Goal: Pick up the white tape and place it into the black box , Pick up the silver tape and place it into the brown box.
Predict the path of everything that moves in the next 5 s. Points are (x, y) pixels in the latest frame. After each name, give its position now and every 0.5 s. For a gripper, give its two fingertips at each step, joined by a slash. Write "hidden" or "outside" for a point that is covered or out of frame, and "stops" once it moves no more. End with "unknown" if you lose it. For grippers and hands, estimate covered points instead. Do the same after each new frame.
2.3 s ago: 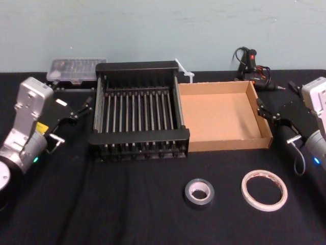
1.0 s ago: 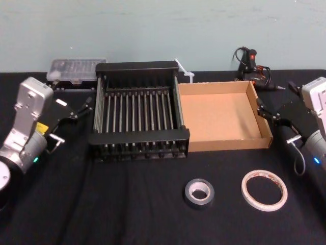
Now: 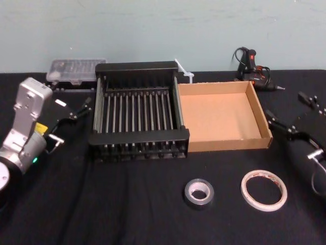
robot's right gripper: (270, 112)/(301, 97) (277, 143)/(306, 127) (268, 166)/(294, 149) (262, 175)/(287, 160) (261, 179)/(286, 165) (261, 180)/(285, 167) (261, 180)/(285, 166) (262, 180)/(284, 167) (267, 176)/(279, 170) (273, 174)/(276, 173) (273, 174)/(276, 173)

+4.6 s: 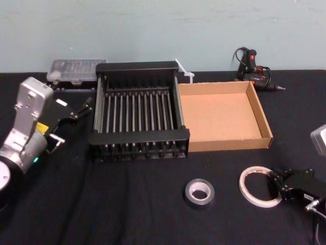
white tape roll: (261, 187) (261, 187) (264, 176) (258, 153) (236, 128) (202, 109) (174, 104) (166, 111) (158, 118) (156, 123) (156, 124)
robot's right gripper: (273, 174)/(276, 173) (273, 174)/(276, 173) (276, 168)/(279, 166) (274, 139)/(277, 138) (252, 117)/(255, 115) (216, 95)/(218, 93) (184, 90)/(187, 88) (170, 89)/(173, 87) (170, 90)/(175, 86) (164, 94)/(180, 82) (161, 96)/(183, 79)

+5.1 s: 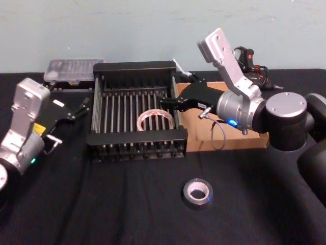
silver tape roll: (199, 194) (199, 194) (199, 194) (199, 194) (199, 194) (199, 194) (199, 194) (199, 194) (199, 191) (202, 188) (208, 172)
robot's right gripper: (162, 96)/(184, 79) (181, 99)/(204, 82) (204, 135)/(226, 117) (205, 172)/(224, 150) (198, 184)/(216, 162) (197, 187)/(214, 165) (196, 188)/(214, 166) (197, 187)/(214, 166) (200, 183)/(210, 171) (205, 178)/(208, 175) (212, 165)/(215, 162)

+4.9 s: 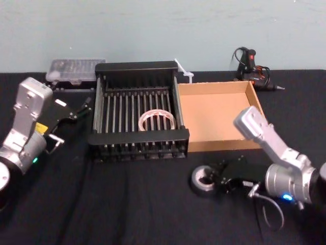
silver tape roll: (205, 181) (219, 141) (231, 117) (233, 116) (232, 124) (232, 128) stops
robot's right gripper: (208, 173)/(211, 169) (226, 134)/(230, 132) (240, 109)/(245, 107) (242, 108)/(246, 106) (238, 109)/(248, 105) (231, 112)/(254, 103) (237, 105)/(265, 94) (265, 99)/(297, 89) (273, 108)/(306, 99) stops

